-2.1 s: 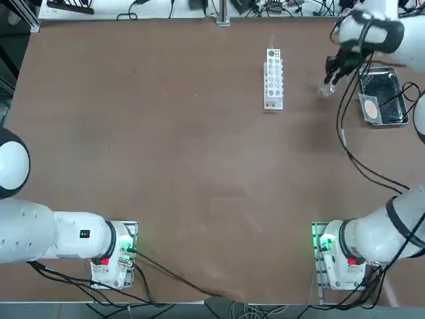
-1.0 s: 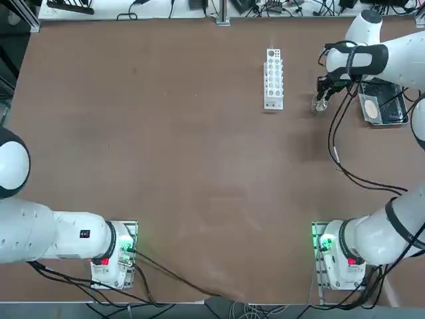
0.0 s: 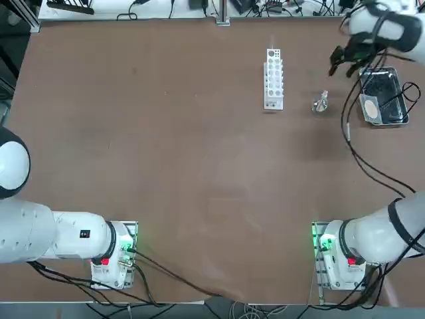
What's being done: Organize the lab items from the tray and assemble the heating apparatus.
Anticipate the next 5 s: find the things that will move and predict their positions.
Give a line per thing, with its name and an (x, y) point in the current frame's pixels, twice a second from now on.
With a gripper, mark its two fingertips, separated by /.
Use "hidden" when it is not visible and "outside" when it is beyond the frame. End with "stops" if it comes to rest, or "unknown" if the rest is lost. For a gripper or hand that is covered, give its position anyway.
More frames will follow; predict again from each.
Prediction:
right gripper: (330, 74)/(348, 76) (368, 72)/(384, 75) (393, 75)/(407, 79) (400, 82)/(411, 87) (400, 87)/(409, 92) (399, 92)/(408, 96) (397, 93)/(405, 97) (397, 94)/(404, 98) stops

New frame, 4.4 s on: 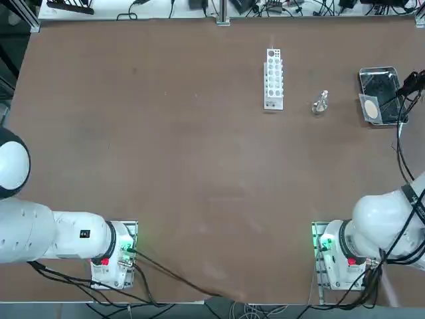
black wire tripod stand: (404, 99) (404, 99) (404, 99) (404, 99) (404, 99) (404, 99) (404, 97) (405, 91) (404, 77) (389, 60) (367, 61)
right gripper: (396, 94)/(402, 97) (396, 94)/(402, 97) (395, 94)/(401, 98) (395, 94)/(401, 97) (396, 94)/(401, 97) (396, 94)/(400, 96) (397, 92)/(401, 95) (398, 86)/(402, 88) (397, 71)/(401, 74) (383, 53)/(387, 56) (359, 52)/(363, 56)

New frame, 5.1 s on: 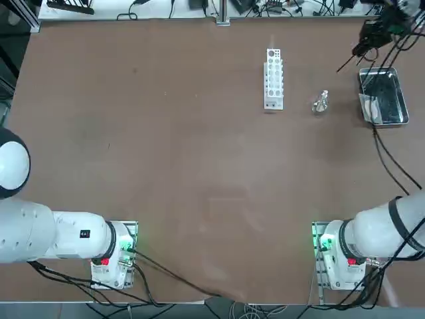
black wire tripod stand: (361, 62) (344, 69) (334, 78) (330, 86) (327, 92) (325, 97) (323, 100) stops
right gripper: (353, 53)/(357, 56) (334, 60)/(339, 64) (324, 70)/(329, 73) (320, 77)/(326, 80) (317, 83)/(323, 86) (316, 87)/(321, 91) (315, 91)/(321, 94) (313, 91)/(322, 94) (311, 86)/(323, 92) (309, 80)/(323, 86) (318, 69)/(333, 76)

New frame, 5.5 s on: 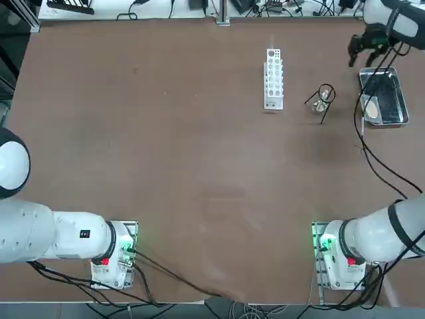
right gripper: (351, 66)/(368, 66) (362, 80)/(379, 77) (359, 91)/(376, 88) (355, 102)/(372, 100) (355, 106)/(371, 103) (358, 108)/(371, 105) (359, 109)/(370, 106) (360, 110)/(369, 107) (362, 109)/(367, 107) (363, 107)/(367, 105) (365, 104)/(368, 103)

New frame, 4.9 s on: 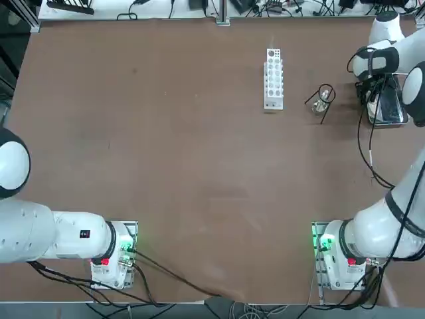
square wire gauze with white centre: (374, 106) (375, 106) (377, 104) (378, 102) (385, 95) (392, 87) (398, 72) hidden hidden hidden hidden
right gripper: (365, 104)/(368, 103) (367, 102)/(370, 101) (369, 100)/(372, 99) (370, 98)/(373, 97) (378, 90)/(381, 89) (386, 82)/(389, 81) (390, 60)/(394, 59) (384, 39)/(387, 38) (360, 37)/(363, 36) (337, 53)/(339, 52) (327, 69)/(328, 67)

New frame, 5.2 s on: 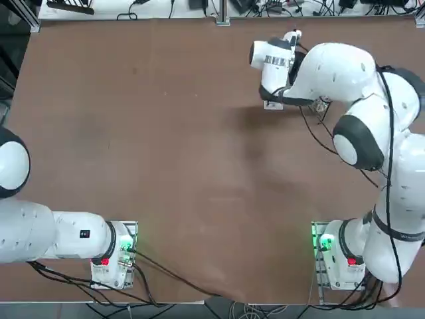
right gripper: (322, 76)/(323, 74) (320, 81)/(321, 79) (318, 86)/(319, 84) (318, 87)/(320, 85) (319, 89)/(320, 87) (318, 90)/(320, 88) (317, 91)/(318, 89) (316, 92)/(317, 90) (316, 94)/(318, 89) stops

